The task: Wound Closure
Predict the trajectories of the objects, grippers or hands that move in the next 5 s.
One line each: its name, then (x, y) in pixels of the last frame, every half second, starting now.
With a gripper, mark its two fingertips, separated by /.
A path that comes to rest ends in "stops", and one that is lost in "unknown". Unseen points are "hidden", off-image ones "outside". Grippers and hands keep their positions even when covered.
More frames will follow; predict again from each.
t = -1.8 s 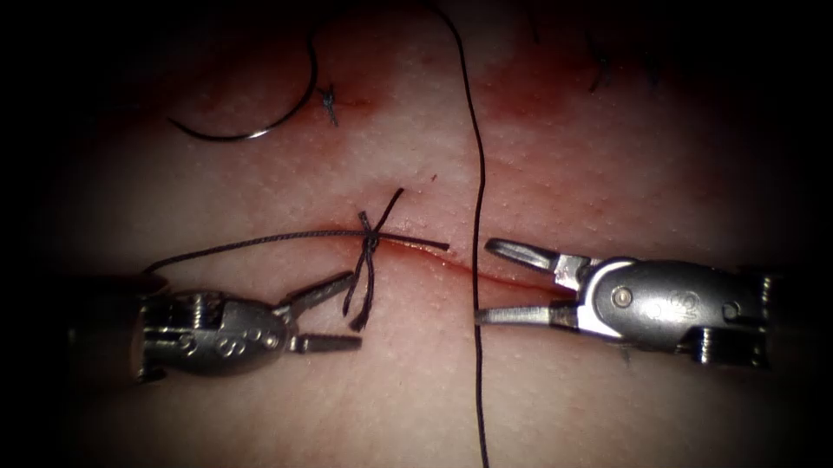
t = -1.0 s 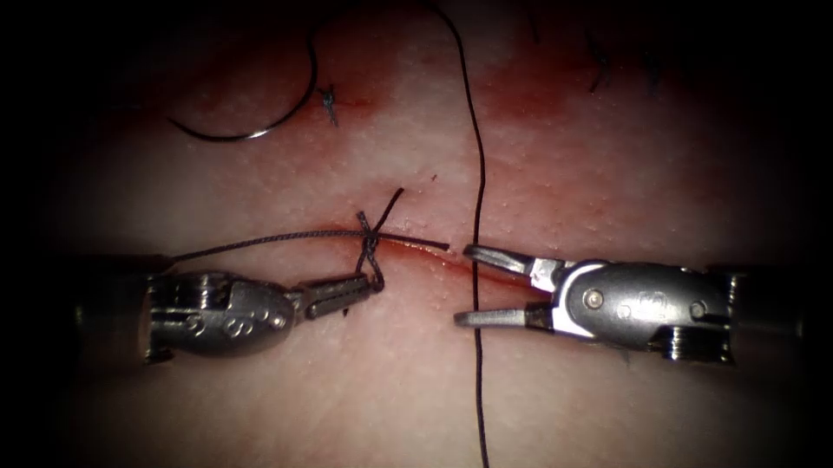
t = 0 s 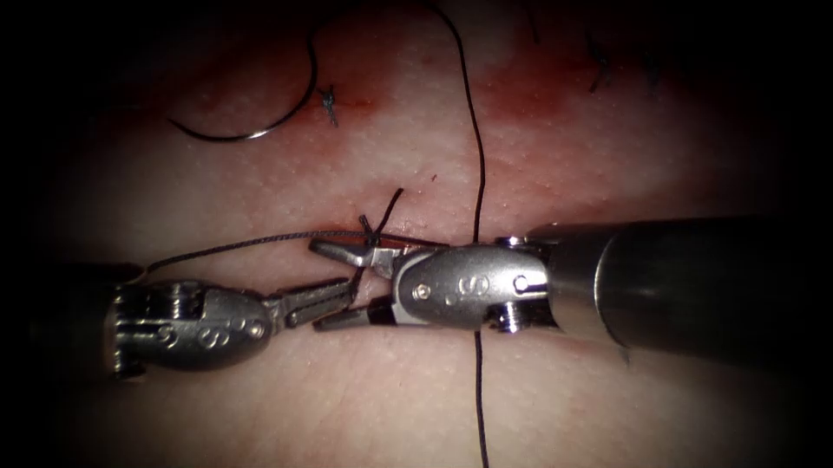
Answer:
long black suture thread: (474, 169) (474, 169) (474, 169) (474, 169) (474, 169) (474, 169) (474, 169) (474, 169) (474, 169) (474, 169) (465, 205)
black suture offcut strand: (234, 244) (221, 233) stops
tiny black suture snippet: (358, 286) (357, 286) (356, 288) (308, 253) (205, 190) (142, 186) (137, 211) (134, 225) stops
left gripper: (351, 283)/(354, 298) (350, 283)/(353, 299) (351, 287)/(354, 302) (302, 252)/(305, 268) (195, 191)/(199, 206) (135, 174)/(139, 186) outside outside outside (234, 97)/(237, 185) (237, 122)/(239, 154)
right gripper: (311, 244)/(314, 325) (289, 225)/(292, 307) (285, 245)/(286, 279) (331, 243)/(331, 321) (436, 250)/(429, 339) (489, 225)/(477, 316) (502, 218)/(490, 308) (513, 217)/(501, 306) (521, 224)/(512, 312) (529, 230)/(522, 317) (527, 237)/(513, 324)

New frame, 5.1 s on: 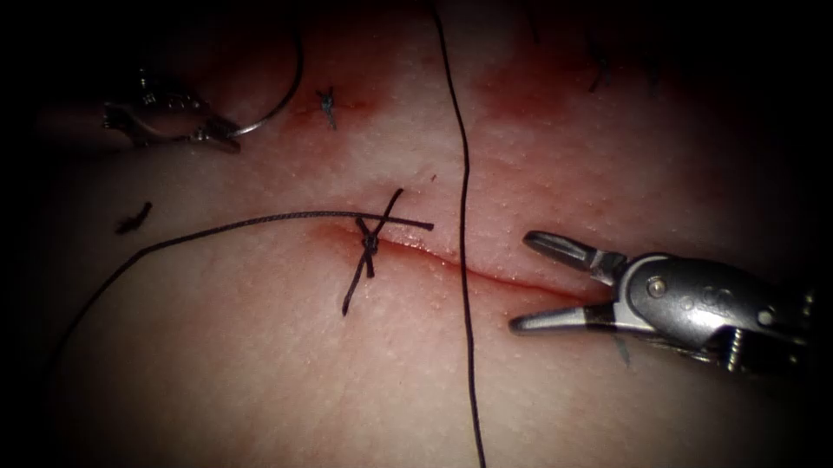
curved metal suture needle: (249, 109) (354, 79) (445, 111) (488, 146) (501, 163) (520, 180) (540, 197) (560, 214) (561, 209) (563, 204) (559, 198)
long black suture thread: (463, 214) (551, 227) (615, 233) (649, 237) (667, 241) (668, 234) (666, 224) (664, 214) (665, 214) (666, 214) (653, 216)
black suture offcut strand: (216, 230) (213, 216) (213, 216) (213, 213) (213, 206) stops
left gripper: (238, 129)/(239, 147) (346, 94)/(350, 116) (424, 141)/(433, 167) (471, 182)/(480, 208) (482, 197)/(490, 224) (488, 186)/(501, 236) (492, 168)/(512, 247) (496, 149)/(523, 257) (494, 191)/(522, 273) (491, 233)/(521, 289) (517, 272)/(529, 286)
right gripper: (526, 238)/(510, 325) (462, 307)/(450, 348) (566, 235)/(532, 289) (582, 127)/(538, 164) (563, 114)/(516, 146) (559, 125)/(523, 155) (558, 141)/(537, 170) (557, 157)/(552, 185) (555, 153)/(549, 182) (552, 148)/(547, 179) (544, 144)/(536, 188)

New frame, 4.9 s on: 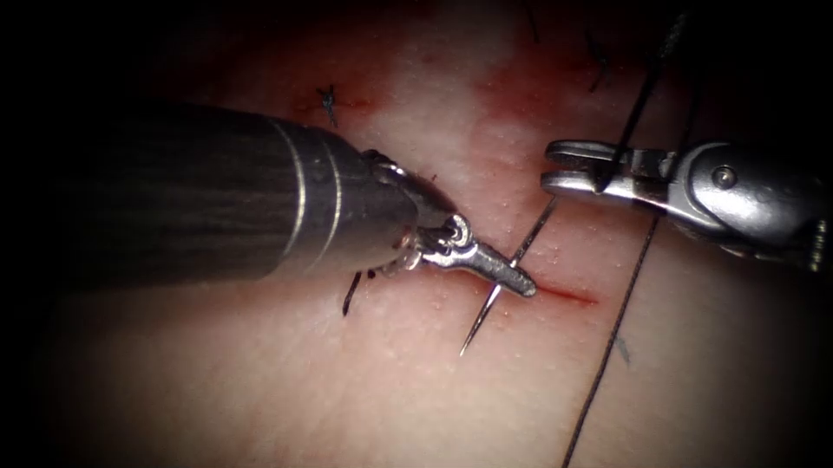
curved metal suture needle: (565, 202) (534, 183) (552, 191) (552, 197) (553, 203) (555, 221) (512, 201) (519, 180) (523, 158) (501, 151) (489, 157)
long black suture thread: (655, 214) (646, 221) (649, 214) (651, 212) (653, 209) (657, 203) (629, 217) (620, 208) (614, 207) (599, 202) (592, 192)
left gripper: (521, 277)/(534, 291) (501, 252)/(513, 265) (504, 255)/(514, 269) (504, 259)/(515, 273) (505, 263)/(515, 277) (505, 264)/(513, 279) (434, 216)/(443, 329) (434, 248)/(442, 356) (463, 302)/(468, 391) (459, 324)/(465, 406) (452, 324)/(456, 404)
right gripper: (547, 149)/(541, 182) (532, 120)/(515, 213) (528, 137)/(505, 230) (523, 139)/(501, 208) (517, 141)/(497, 185) (508, 158)/(492, 188) (493, 148)/(479, 170) (504, 122)/(493, 145) (506, 93)/(496, 118) (488, 77)/(479, 101) (480, 75)/(471, 100)

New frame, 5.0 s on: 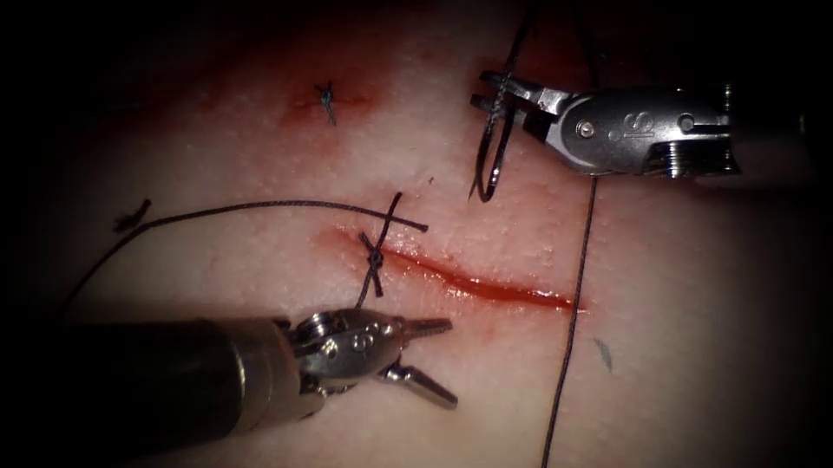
curved metal suture needle: (489, 157) (475, 174) (484, 178) (493, 181) (489, 189) (488, 197) (492, 210) (491, 214) (468, 224) (460, 238) (462, 230)
long black suture thread: (592, 192) (573, 185) (579, 188) (586, 192) (583, 193) (580, 195) (579, 201) (575, 201) (549, 194) (539, 202) (543, 197)
left gripper: (452, 324)/(456, 404) (435, 322)/(440, 402) stops
right gripper: (480, 75)/(471, 100) (470, 95)/(462, 120) (478, 91)/(469, 116) (485, 88)/(476, 113) (483, 95)/(474, 120) (479, 106)/(470, 129) (480, 120)/(470, 144) (476, 128)/(465, 150) (448, 140)/(437, 164) (440, 155)/(430, 180) (444, 148)/(433, 171)

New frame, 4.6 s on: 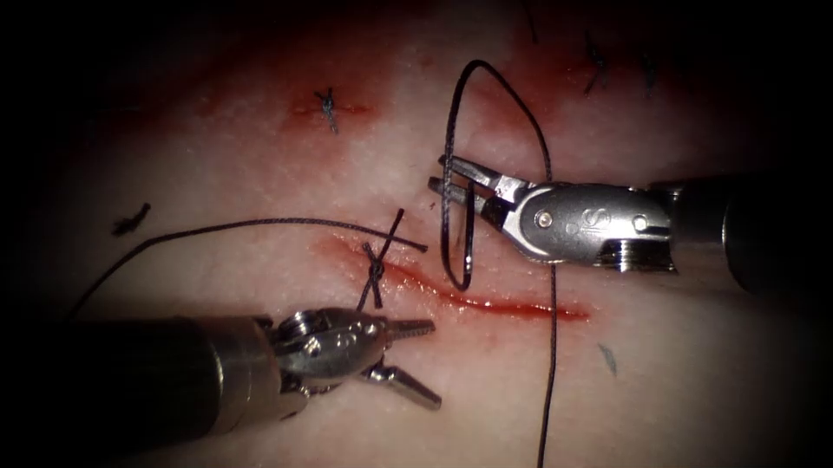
curved metal suture needle: (459, 241) (463, 227) (466, 213) (465, 213) (460, 221) (453, 246) (445, 268) (445, 260) (452, 251) (447, 267) (443, 282)
long black suture thread: (538, 204) (544, 195) (551, 186) (551, 182) (546, 182) (542, 179) (526, 170) (517, 166) (530, 175) (526, 173) (522, 170)
black suture offcut strand: (215, 227) (213, 224) (210, 221) (208, 220) (206, 221) (205, 221) (203, 217) (202, 212) stops
left gripper: (435, 326)/(440, 406) (439, 323)/(442, 400) (442, 319)/(444, 395) (437, 318)/(439, 393) (426, 318)/(428, 393) (418, 320)/(418, 393) (406, 321)/(403, 392) (402, 320)/(399, 390) stops
right gripper: (440, 159)/(429, 183) (445, 145)/(434, 168) (450, 131)/(438, 152) (449, 136)/(438, 154) (446, 152)/(434, 169) (436, 183)/(425, 201) (425, 207)/(415, 241) (431, 180)/(417, 239) (452, 133)/(428, 199) (443, 159)/(425, 205) (434, 185)/(422, 211)

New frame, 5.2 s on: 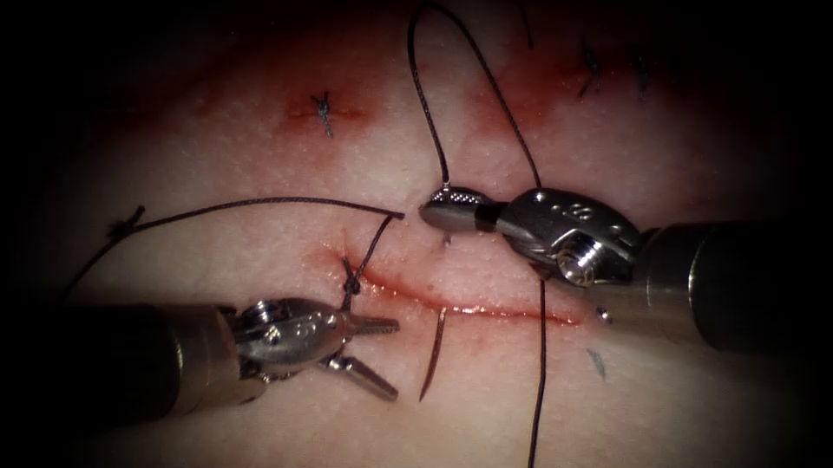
curved metal suture needle: (441, 289) (449, 276) (456, 263) (459, 259) (458, 262) (456, 289) (432, 356) (443, 273) (460, 176) (471, 152) (483, 200)
long black suture thread: (521, 169) (532, 172) (543, 174) (546, 177) (544, 181) (551, 189) (560, 204) (574, 207) (568, 203) (568, 200) (574, 206)
black suture offcut strand: (199, 211) (200, 205) (201, 200) (202, 199) (203, 201) (204, 204) (199, 195) (199, 190) (199, 192) (205, 203) (211, 210)
left gripper: (398, 325)/(396, 396) (414, 313)/(405, 393) (430, 301)/(415, 390) (445, 298)/(432, 370) (460, 301)/(453, 338) (465, 334)/(461, 358) (441, 403)/(436, 426) (458, 314)/(454, 342) (479, 218)/(478, 249) (489, 210)/(489, 240) (498, 270)/(498, 296)
right gripper: (431, 195)/(420, 213) (460, 191)/(449, 222) (488, 187)/(477, 231) (496, 192)/(486, 233) (489, 202)/(483, 232) (488, 218)/(485, 247) (498, 231)/(495, 242) (501, 230)/(497, 242) (513, 222)/(508, 234) (521, 212)/(516, 226) (516, 194)/(512, 217)

